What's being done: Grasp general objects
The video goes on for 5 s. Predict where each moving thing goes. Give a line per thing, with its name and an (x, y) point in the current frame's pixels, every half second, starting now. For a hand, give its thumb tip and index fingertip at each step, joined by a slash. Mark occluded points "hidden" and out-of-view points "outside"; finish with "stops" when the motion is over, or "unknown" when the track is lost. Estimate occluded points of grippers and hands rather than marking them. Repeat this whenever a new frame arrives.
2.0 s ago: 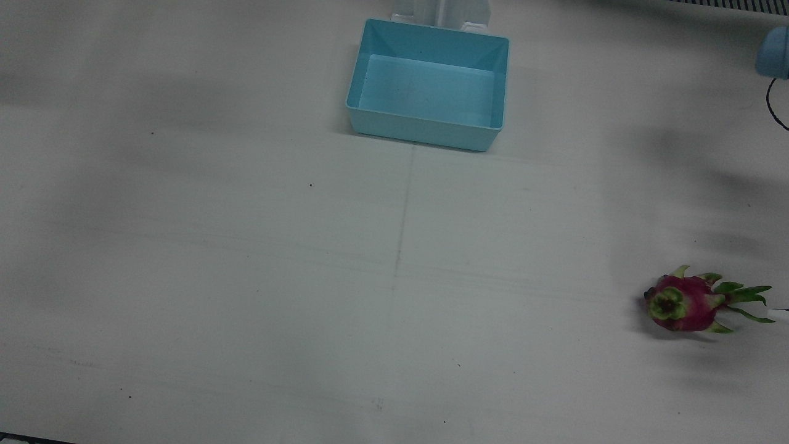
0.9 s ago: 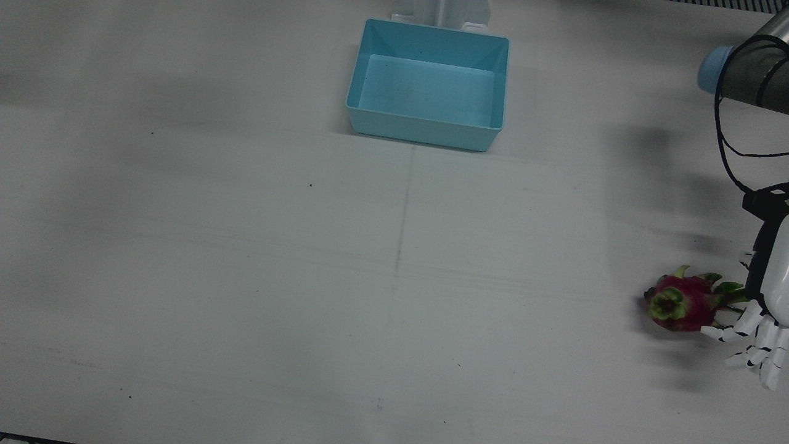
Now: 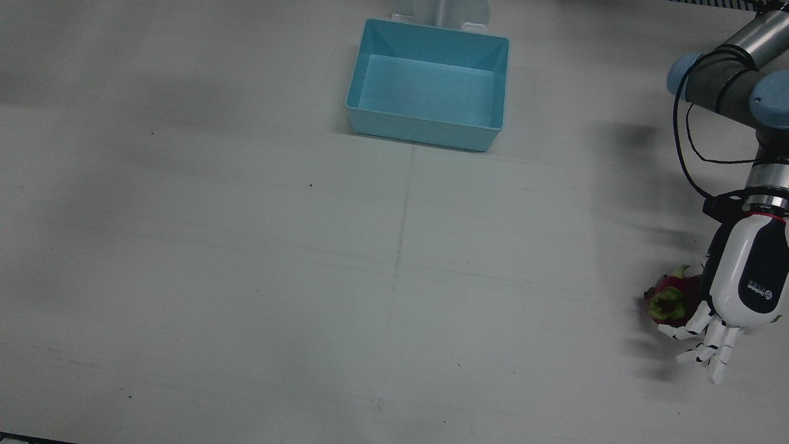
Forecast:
pink dragon fruit: (690, 303) (690, 303) (690, 303) (690, 304) (690, 305) (689, 306) (689, 306) (688, 306) (690, 297) (713, 291) (736, 284)
five-fingered robot hand: (705, 263)/(658, 327) (700, 269)/(652, 332) (697, 272)/(650, 335) (695, 274)/(649, 335) (694, 275)/(645, 325) (693, 276)/(642, 315) (692, 276)/(640, 313) (690, 276)/(639, 313) (693, 266)/(639, 305) (725, 259)/(663, 294) (757, 253)/(686, 282)

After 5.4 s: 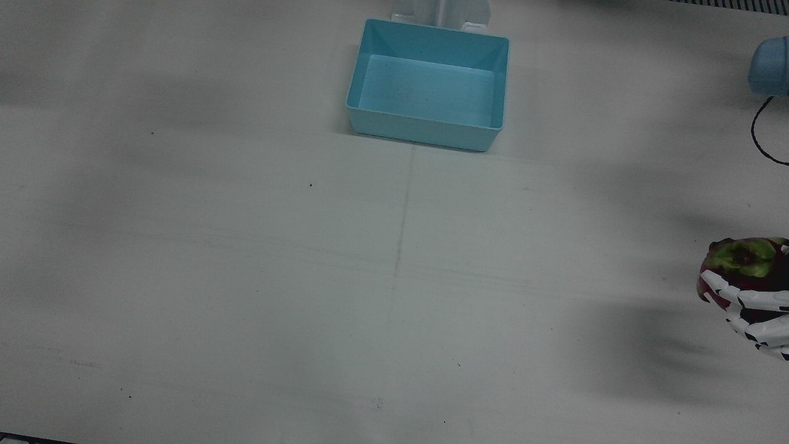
pink dragon fruit: (752, 280) (711, 228) (671, 176) (604, 123) (534, 70) (483, 27) (466, 12) (461, 8) (456, 3) (453, 39) (446, 73)
five-fingered robot hand: (780, 248)/(703, 274) (735, 200)/(666, 211) (689, 151)/(630, 148) (620, 98)/(568, 90) (548, 44)/(503, 33) (497, 8)/(455, 3) (480, 0)/(437, 0) (475, 0)/(430, 0) (469, 0)/(423, 0) (477, 0)/(427, 0) (488, 4)/(437, 1)

